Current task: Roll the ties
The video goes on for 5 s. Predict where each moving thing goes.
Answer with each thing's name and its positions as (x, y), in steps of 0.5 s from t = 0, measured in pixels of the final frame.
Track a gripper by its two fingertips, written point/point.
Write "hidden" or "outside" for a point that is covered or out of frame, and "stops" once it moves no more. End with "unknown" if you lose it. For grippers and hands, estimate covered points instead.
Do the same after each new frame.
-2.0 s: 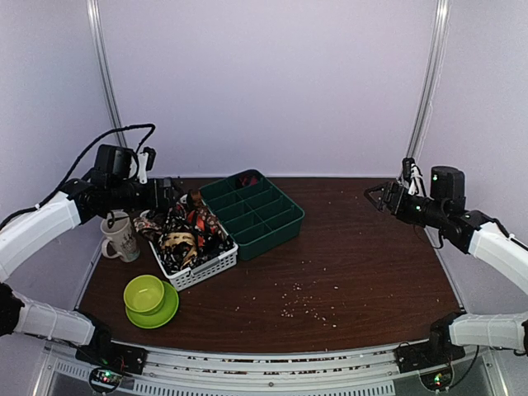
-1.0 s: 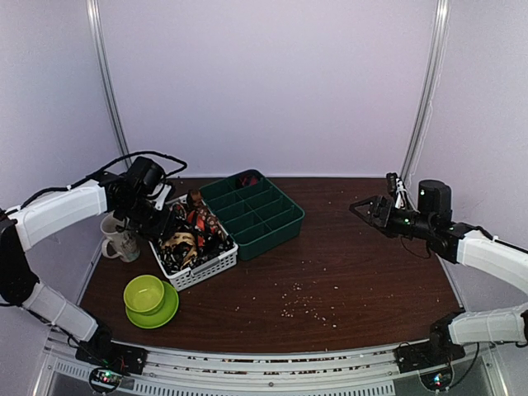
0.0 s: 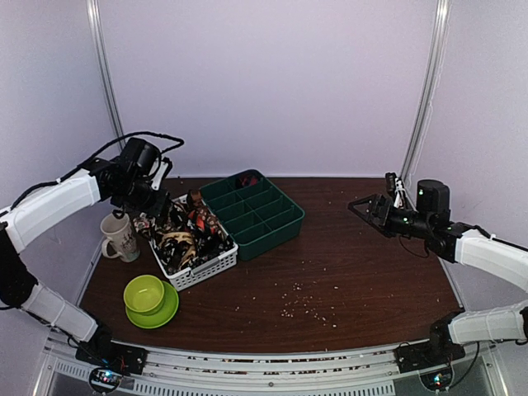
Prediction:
black tie with white floral pattern: (186, 235) (173, 210) (167, 164) (177, 141) (169, 128) (164, 128) (194, 154) (274, 234) (276, 303) stops
robot's left gripper: (161, 207)/(162, 207) (148, 150)/(149, 150) (143, 88)/(144, 88) (145, 50)/(146, 50) (143, 47)/(144, 46) (136, 47)/(136, 46) (141, 77)/(142, 76) (198, 190)/(199, 190) (241, 288)/(241, 289) (221, 263)/(223, 264) (241, 254)/(252, 276)
robot's right gripper: (348, 205)/(362, 217) (345, 205)/(358, 216) (323, 194)/(336, 203) (257, 222)/(286, 213) (170, 224)/(214, 206) (170, 209)/(199, 200) (258, 198)/(258, 198) (395, 186)/(396, 186) (400, 245)/(404, 247) (326, 283)/(346, 279) (315, 277)/(332, 274)

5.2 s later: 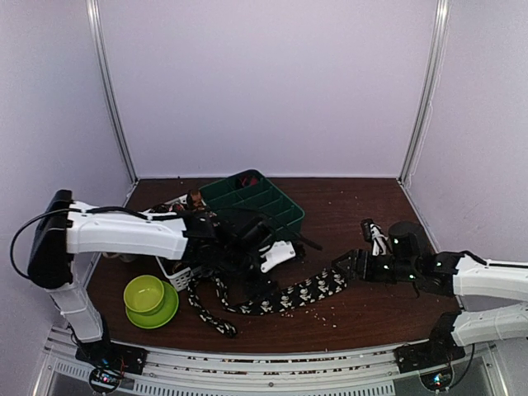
black tie with white floral pattern: (276, 302) (276, 302) (259, 307) (267, 294) (266, 284) (261, 277) (280, 275) (336, 267) (353, 267) (361, 272) (372, 276)
robot's left gripper: (272, 273)/(280, 296) (307, 287)/(315, 308) (306, 293)/(307, 295) (309, 261)/(308, 262) (291, 244)/(290, 244) (290, 252)/(288, 252) (296, 251)/(286, 254) (262, 221)/(268, 231) (236, 279)/(247, 293) (259, 291)/(268, 309) (265, 306)/(267, 313)
robot's right gripper: (331, 264)/(347, 267) (359, 254)/(371, 263) (361, 256)/(372, 264) (346, 259)/(353, 252) (355, 257)/(360, 237) (320, 261)/(329, 232) (324, 238)/(325, 237) (412, 218)/(413, 219) (424, 246)/(424, 246) (436, 248)/(437, 249) (455, 241)/(456, 242)

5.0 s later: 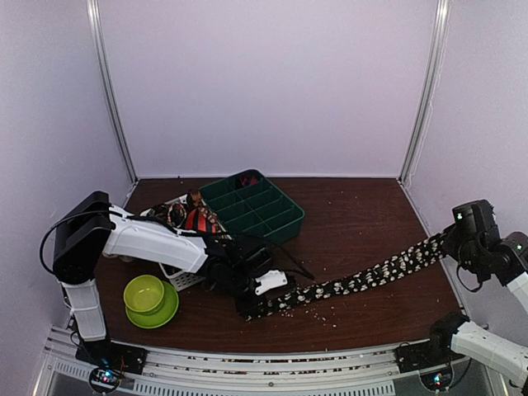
black tie with white floral pattern: (371, 276) (384, 276) (380, 279) (380, 279) (380, 279) (379, 279) (377, 281) (376, 284) (372, 289) (368, 290) (364, 291)
robot's left gripper: (264, 307)/(266, 314) (292, 293)/(294, 298) (293, 296)/(294, 302) (274, 287)/(281, 309) (272, 264)/(285, 293) (281, 291)/(287, 316) (283, 293)/(286, 308) (283, 294)/(286, 309) (277, 303)/(278, 314) (266, 302)/(270, 323) (269, 306)/(271, 315)
robot's right gripper: (455, 241)/(456, 242) (466, 238)/(467, 239) (447, 227)/(473, 248) (394, 220)/(418, 237) (340, 244)/(360, 254) (333, 259)/(353, 269) (359, 253)/(379, 267) (373, 261)/(396, 278) (372, 265)/(394, 281) (356, 264)/(373, 276) (329, 279)/(338, 283)

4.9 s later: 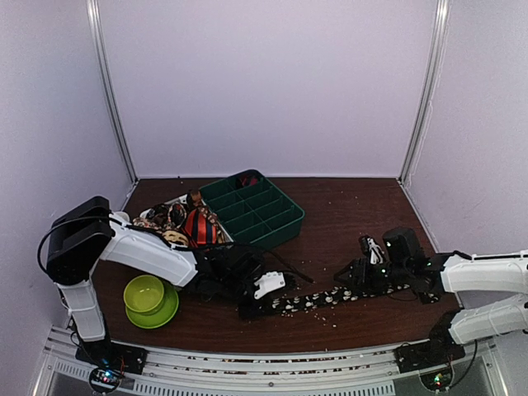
robot's left gripper: (272, 305)/(274, 314) (261, 305)/(263, 312) (263, 300)/(264, 303) (272, 295)/(273, 299) (289, 299)/(291, 308) (290, 297)/(294, 314) (292, 295)/(296, 313) (287, 295)/(293, 315) (281, 291)/(287, 316) (285, 299)/(286, 307) (280, 294)/(281, 302)
robot's right gripper: (334, 278)/(344, 284) (289, 294)/(290, 295) (265, 301)/(265, 302) (295, 288)/(299, 290) (306, 290)/(313, 294) (302, 294)/(310, 299) (299, 295)/(307, 300) (303, 302)/(304, 302) (300, 296)/(301, 297) (299, 291)/(304, 292) (293, 286)/(300, 291)

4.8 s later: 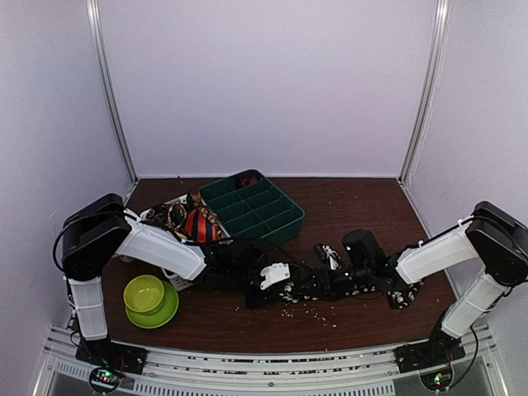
black tie with white floral pattern: (357, 290) (357, 290) (357, 290) (357, 290) (357, 290) (357, 290) (352, 288) (346, 287) (347, 287) (349, 286) (355, 288)
robot's left gripper: (280, 294)/(281, 302) (280, 294)/(281, 302) (279, 294)/(280, 303) (258, 263)/(268, 296) (256, 263)/(268, 297) (289, 281)/(292, 306) (275, 294)/(276, 305) (259, 294)/(261, 311) (275, 275)/(280, 303) (282, 288)/(284, 302) (286, 289)/(288, 303)
robot's right gripper: (296, 289)/(304, 293) (291, 287)/(298, 291) (294, 287)/(299, 290) (295, 290)/(296, 290) (296, 292)/(297, 292) (301, 295)/(302, 296) (296, 293)/(296, 293) (291, 295)/(292, 295) (291, 291)/(292, 292) (297, 281)/(303, 284) (320, 283)/(326, 286)

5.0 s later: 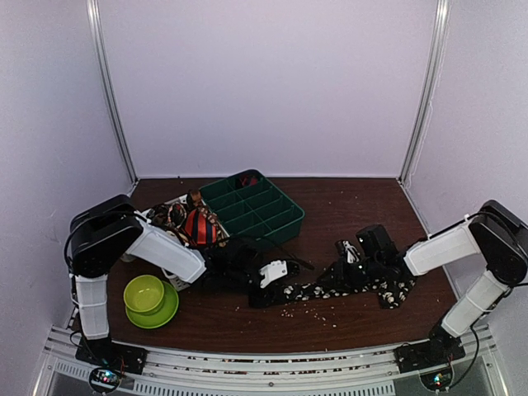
black tie with white floral pattern: (355, 288) (363, 293) stops
robot's left gripper: (286, 289)/(287, 303) (295, 293)/(296, 306) (295, 293)/(296, 307) (295, 293)/(296, 307) (273, 293)/(275, 314) (281, 287)/(283, 302) (299, 290)/(301, 303) (297, 293)/(298, 304) (297, 293)/(298, 304) (290, 288)/(294, 308) (294, 282)/(299, 306)
robot's right gripper: (318, 282)/(324, 285) (329, 283)/(337, 287) (306, 293)/(315, 296) (303, 294)/(305, 295) (300, 296)/(301, 297) (299, 296)/(300, 296) (299, 296)/(299, 296) (308, 290)/(312, 292) (300, 295)/(306, 297) (299, 292)/(300, 293) (300, 293)/(300, 293)

